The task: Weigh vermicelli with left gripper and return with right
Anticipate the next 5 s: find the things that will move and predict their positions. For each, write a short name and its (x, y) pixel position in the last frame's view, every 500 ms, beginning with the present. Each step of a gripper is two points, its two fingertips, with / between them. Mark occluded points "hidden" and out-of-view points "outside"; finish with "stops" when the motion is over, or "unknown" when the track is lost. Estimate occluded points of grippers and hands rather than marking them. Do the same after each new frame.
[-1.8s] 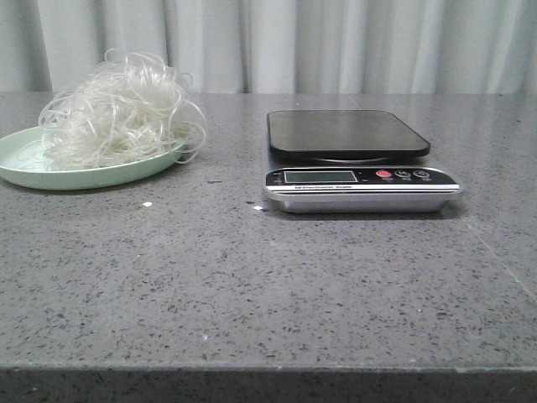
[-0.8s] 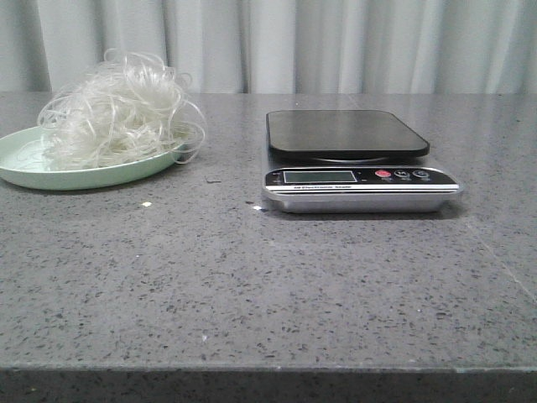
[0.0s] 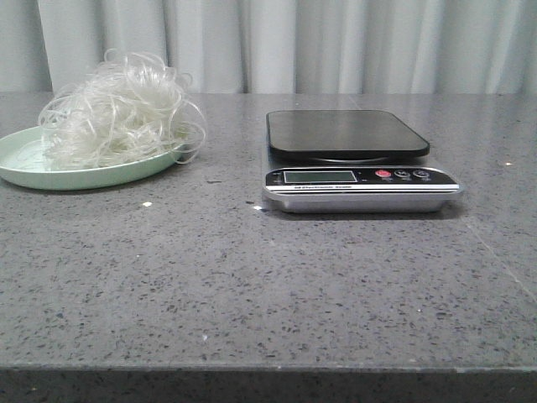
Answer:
white vermicelli bundle: (122, 114) (122, 114) (122, 114) (122, 114) (121, 118) (119, 92) (161, 35) (287, 40) (353, 70) (359, 79) (364, 87)
left gripper: outside outside outside (146, 81)/(154, 67) (139, 112)/(147, 99) (132, 77)/(141, 65) outside outside (362, 4)/(371, 1) outside outside

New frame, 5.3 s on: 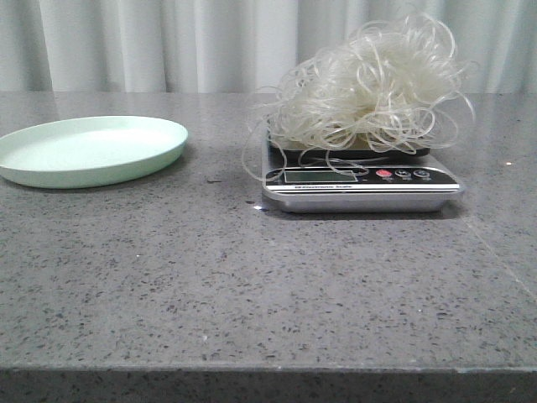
white vermicelli bundle: (368, 92) (369, 93) (370, 93) (370, 93) (370, 93) (369, 94) (362, 98) (353, 101) (347, 86) (266, 49) (108, 38)
right gripper: outside outside outside outside outside outside outside (340, 67)/(416, 73) (351, 45)/(401, 46) (352, 8)/(396, 10) outside

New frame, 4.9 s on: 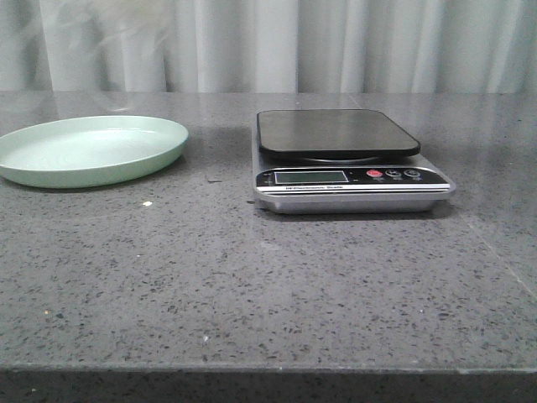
white vermicelli bundle: (109, 18) (104, 105) (104, 107) (111, 110) (117, 113) stops

